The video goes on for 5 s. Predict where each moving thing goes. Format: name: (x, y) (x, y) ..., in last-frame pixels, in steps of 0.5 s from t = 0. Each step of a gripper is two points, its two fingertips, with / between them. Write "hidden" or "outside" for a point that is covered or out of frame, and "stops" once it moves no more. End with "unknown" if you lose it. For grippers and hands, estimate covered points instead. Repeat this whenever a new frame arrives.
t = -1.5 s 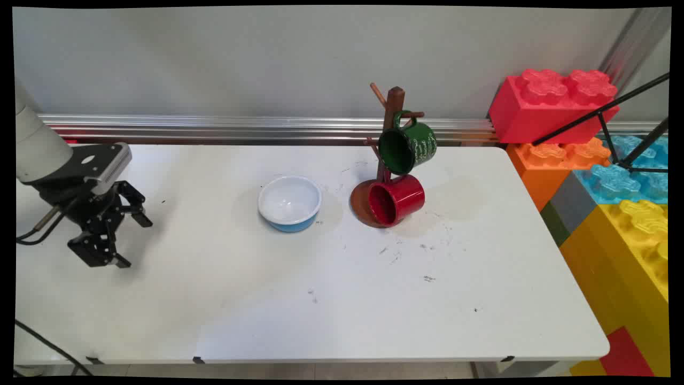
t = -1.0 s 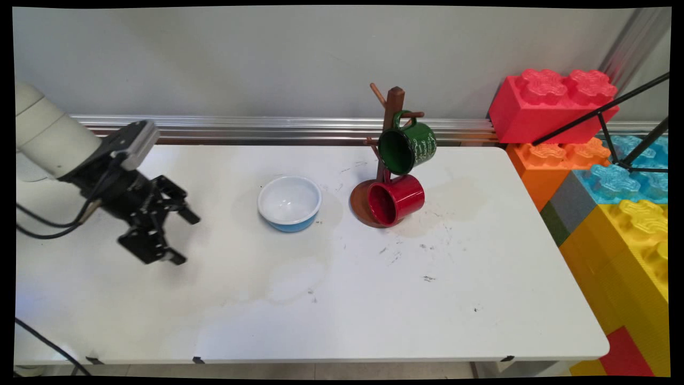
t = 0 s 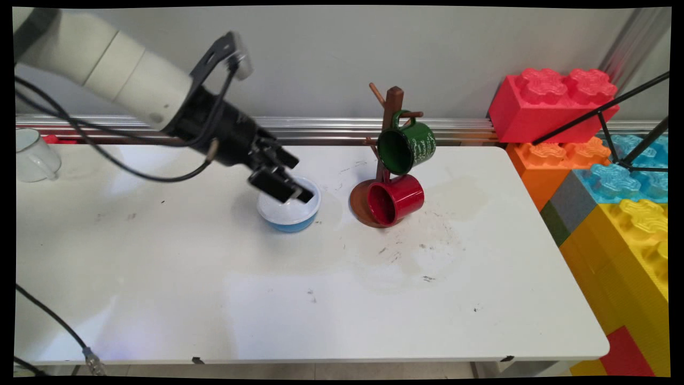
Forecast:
black two-finger gripper: (311, 197)/(296, 163) (347, 186)/(331, 155) (383, 176)/(365, 147) (418, 166)/(398, 139) (431, 170)/(406, 141) (439, 172)/(409, 144) (444, 170)/(410, 144) (445, 166)/(412, 144) (431, 156)/(413, 145) (421, 151)/(416, 147) (419, 150)/(415, 147)

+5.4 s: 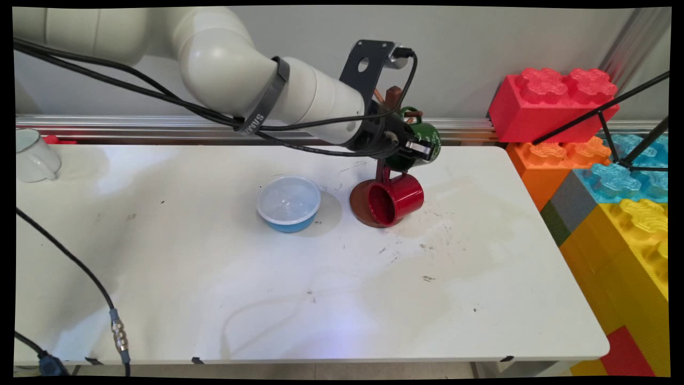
green mug with white lettering: (411, 142) (421, 139) (432, 140) (432, 150) (418, 159) (402, 168) (362, 184) (321, 202) (285, 223) (262, 243) (250, 259)
black two-finger gripper: (424, 148)/(420, 144) (435, 146)/(430, 142) (446, 149)/(441, 145) (445, 161)/(441, 157) (426, 173)/(424, 169) (405, 186)/(404, 182) (363, 205)/(363, 201) (321, 222)/(322, 218) (281, 242)/(282, 238) (256, 263)/(258, 259) (245, 279)/(246, 275)

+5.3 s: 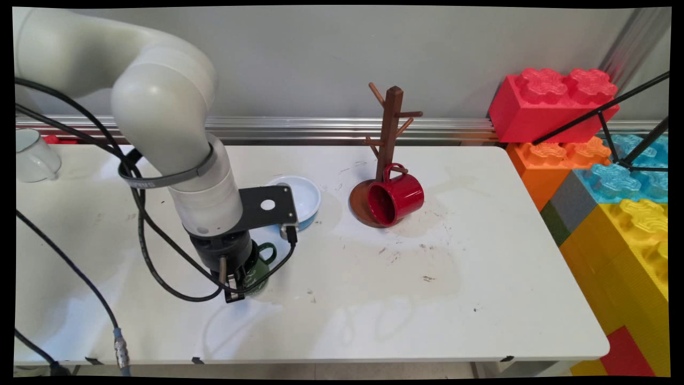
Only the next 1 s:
green mug with white lettering: (247, 265) (247, 273) (246, 279)

